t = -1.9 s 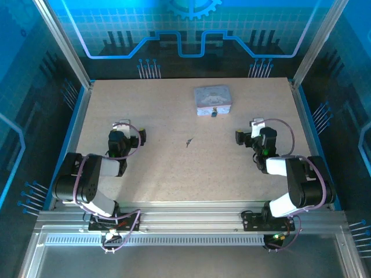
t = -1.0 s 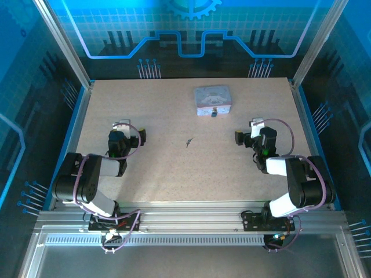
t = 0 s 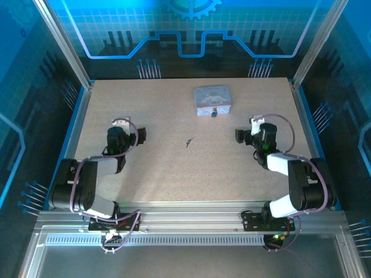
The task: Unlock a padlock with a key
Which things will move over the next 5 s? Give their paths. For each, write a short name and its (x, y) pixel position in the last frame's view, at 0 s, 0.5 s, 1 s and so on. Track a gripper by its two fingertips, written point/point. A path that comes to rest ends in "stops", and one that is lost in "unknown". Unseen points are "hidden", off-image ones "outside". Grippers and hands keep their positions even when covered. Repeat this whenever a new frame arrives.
small metal keys on ring: (189, 142) (189, 142) (189, 142) (189, 142) (189, 142) hidden hidden hidden hidden (197, 149) (198, 152)
robot's left gripper: (120, 126)/(140, 126) (161, 117)/(171, 119) (183, 136)/(189, 137) (188, 135)/(193, 137) (185, 139)/(190, 141) (187, 140)/(189, 141) (191, 140)/(191, 140) (195, 141)/(195, 141) (194, 145)/(198, 148) (191, 143)/(197, 145) (197, 144)/(202, 146)
robot's right gripper: (242, 128)/(261, 127) (230, 125)/(242, 127) (212, 141)/(224, 143) (213, 145)/(225, 147) (213, 146)/(226, 148) (214, 146)/(226, 148) (217, 143)/(228, 148) (213, 142)/(221, 148) (214, 141)/(222, 148) (215, 142)/(223, 148) (218, 144)/(226, 150)

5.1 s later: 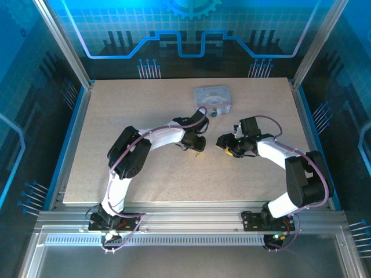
robot's left gripper: (196, 145)/(201, 146) (195, 146)/(200, 148) (196, 148)/(202, 149) (196, 149)/(201, 150) (197, 149)/(200, 150) (198, 149)/(200, 149) (202, 148)/(203, 149) (206, 150)/(206, 150) (204, 150)/(204, 151) (198, 151)/(202, 153) (197, 150)/(204, 152)
robot's right gripper: (219, 144)/(226, 150) (220, 144)/(227, 150) (221, 144)/(228, 150) (224, 145)/(231, 151) (225, 145)/(232, 151) (225, 145)/(233, 152) (227, 146)/(234, 153) (229, 145)/(235, 152) (228, 146)/(234, 153) (227, 146)/(234, 153) (223, 148)/(231, 154)

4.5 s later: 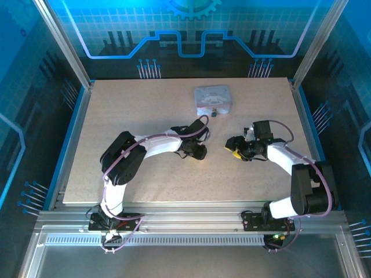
small metal keys on ring: hidden hidden hidden hidden (205, 145) (206, 141) (205, 136) (204, 133) stops
robot's left gripper: (198, 151)/(202, 153) (197, 150)/(204, 152) (197, 154)/(201, 155) (197, 154)/(197, 154) (201, 145)/(201, 145) (206, 138)/(206, 138) (207, 138)/(207, 138) (206, 128)/(206, 128) (202, 129)/(202, 129) stops
robot's right gripper: (227, 146)/(234, 153) (223, 148)/(231, 153) (223, 147)/(230, 152) (223, 146)/(230, 152) (222, 140)/(227, 146) (219, 134)/(222, 139) (219, 133)/(222, 138) (212, 139)/(218, 139) (207, 138)/(213, 134) (202, 139)/(207, 133) (202, 137)/(206, 132)

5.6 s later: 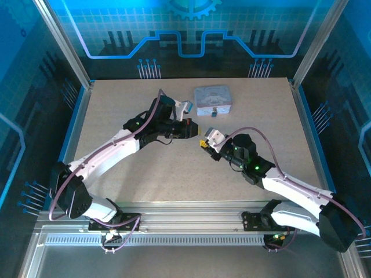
robot's left gripper: (199, 129)/(199, 129) (200, 129)/(200, 129) (200, 130)/(200, 130) (199, 130)/(199, 130) (192, 128)/(198, 128) (194, 131)/(198, 129) (196, 133)/(200, 131) (198, 131)/(199, 131) (196, 132)/(200, 129) stops
robot's right gripper: (203, 138)/(207, 133) (203, 138)/(207, 132) (202, 134)/(206, 129) (204, 132)/(205, 132) (204, 133)/(204, 133) (204, 131)/(204, 131) (203, 129)/(203, 129) (202, 129)/(203, 129) (202, 129)/(202, 129) (201, 130)/(201, 130) (200, 132)/(200, 131)

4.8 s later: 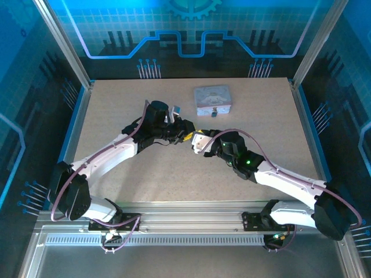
small metal keys on ring: hidden hidden (191, 131) (193, 123) (194, 117) (194, 116) (194, 115) (197, 115) (201, 116) (199, 122) (197, 126)
robot's left gripper: (194, 131)/(197, 129) (195, 130)/(195, 130) (193, 129)/(193, 129) (191, 118)/(191, 118) (192, 110)/(192, 110) (193, 110)/(193, 110) (193, 109)/(193, 109) (193, 110)/(193, 110) (174, 115)/(182, 117) (186, 125)/(191, 133) (194, 122)/(196, 128)
robot's right gripper: (200, 131)/(200, 131) (199, 133)/(200, 131) (199, 137)/(203, 130) (223, 114)/(232, 113) (205, 111)/(210, 115) (200, 108)/(202, 111) (198, 110)/(199, 111) (198, 110)/(198, 110) (204, 108)/(204, 108) (201, 123)/(201, 123) (198, 118)/(198, 118)

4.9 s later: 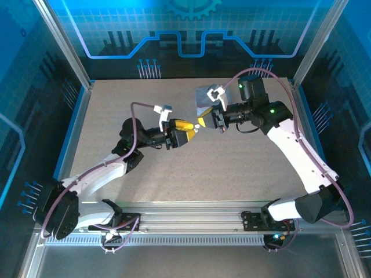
small metal keys on ring: (197, 127) (198, 125) (198, 125) (198, 124) (194, 125) (189, 125) (182, 127) hidden hidden hidden hidden
pale blue tin box: (213, 100) (213, 100) (213, 100) (213, 100) (213, 100) (213, 100) (213, 100) (212, 100) (211, 100) (207, 108) (202, 119)
small blue padlock: hidden hidden hidden hidden hidden hidden (214, 114) (214, 114) (213, 114) (207, 122) (202, 134)
robot's left gripper: (192, 123)/(195, 130) (196, 121)/(197, 124) (197, 120)/(197, 122) (197, 119)/(197, 121) (197, 120)/(197, 120) (187, 124)/(187, 124) (179, 119)/(179, 119) (187, 103)/(187, 103) (192, 101)/(192, 101) (189, 107)/(189, 107) (180, 125)/(180, 125)
robot's right gripper: (199, 118)/(199, 118) (200, 116)/(200, 116) (200, 116)/(200, 116) (200, 115)/(200, 115) (198, 115)/(201, 112) (204, 109)/(215, 109) (217, 87)/(229, 91) (227, 87)/(237, 94) (221, 93)/(230, 100) (218, 101)/(226, 106) (211, 120)/(220, 124)

